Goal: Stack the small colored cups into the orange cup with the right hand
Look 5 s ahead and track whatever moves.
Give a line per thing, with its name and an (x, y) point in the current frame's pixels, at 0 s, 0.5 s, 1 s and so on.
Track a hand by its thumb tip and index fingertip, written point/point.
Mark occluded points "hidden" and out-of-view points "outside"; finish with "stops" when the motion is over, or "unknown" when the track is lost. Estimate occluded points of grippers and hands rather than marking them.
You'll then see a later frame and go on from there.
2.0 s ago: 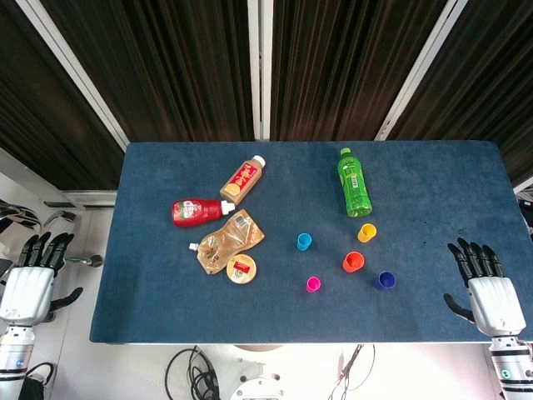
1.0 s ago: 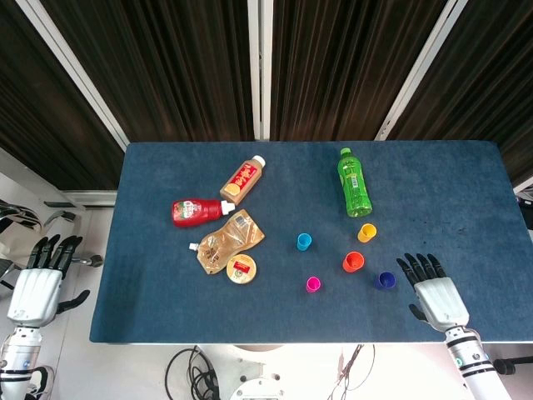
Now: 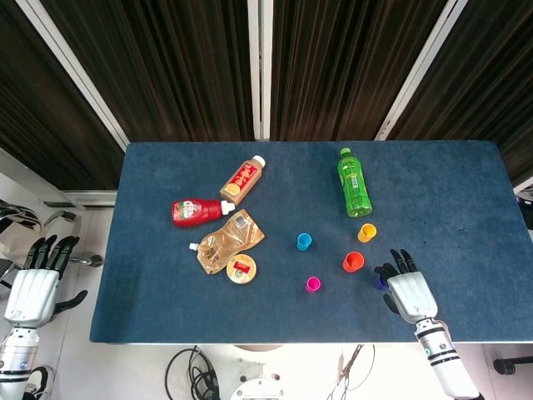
dark blue cup: (385, 281) (384, 281) (380, 273) (361, 261) (357, 261) stops
yellow cup: (366, 233) (366, 233) (366, 233) (366, 233) (366, 233) (366, 233) (366, 233) (366, 233) (366, 233) (366, 231) (352, 238)
right robot hand: (384, 295)/(375, 270) (383, 290)/(376, 273) (381, 282)/(375, 266) (362, 269)/(356, 253) (359, 268)/(351, 249) (360, 268)/(347, 228) (375, 247)/(366, 211) (374, 244)/(366, 216) (369, 243)/(362, 221) (367, 240)/(362, 222) (354, 247)/(348, 229)

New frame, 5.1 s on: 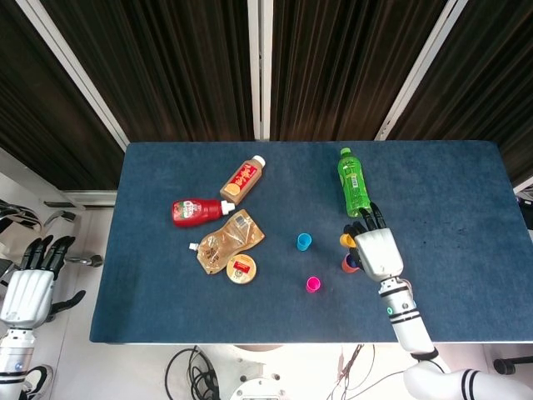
yellow cup: (349, 240) (353, 258) (354, 261) hidden hidden (354, 262) (354, 262) (354, 262) hidden (354, 262) (354, 262)
light blue cup: (304, 242) (304, 242) (304, 242) (304, 242) (304, 242) (304, 242) (304, 241) (305, 240) (340, 238) (358, 255) (354, 261)
right robot hand: (351, 248)/(345, 231) (352, 265)/(349, 248) (353, 266)/(350, 251) (345, 262)/(331, 229) (322, 255)/(308, 221) (306, 250)/(296, 226) (304, 248)/(296, 230) (305, 247)/(298, 229) (342, 247)/(336, 229) (361, 262)/(354, 245) (357, 267)/(350, 250)

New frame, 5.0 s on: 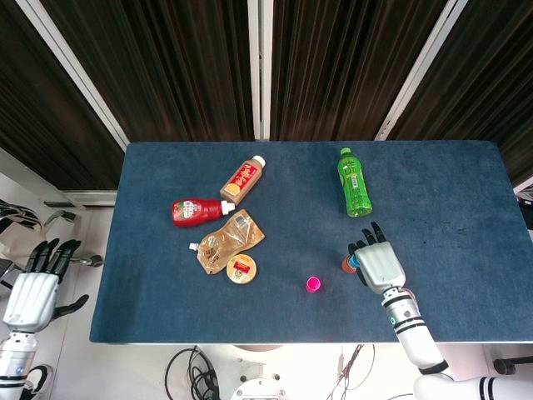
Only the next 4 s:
pink cup: (313, 284) (313, 284) (313, 284) (313, 284) (314, 283) (322, 272) (351, 251) (355, 258) (354, 260)
right robot hand: (357, 267)/(350, 250) (340, 284)/(320, 247) (323, 299)/(303, 268) (315, 294)/(302, 273) (315, 290)/(304, 273) (324, 280)/(316, 262) (353, 259)/(347, 241) (358, 265)/(352, 243) (364, 269)/(354, 225)

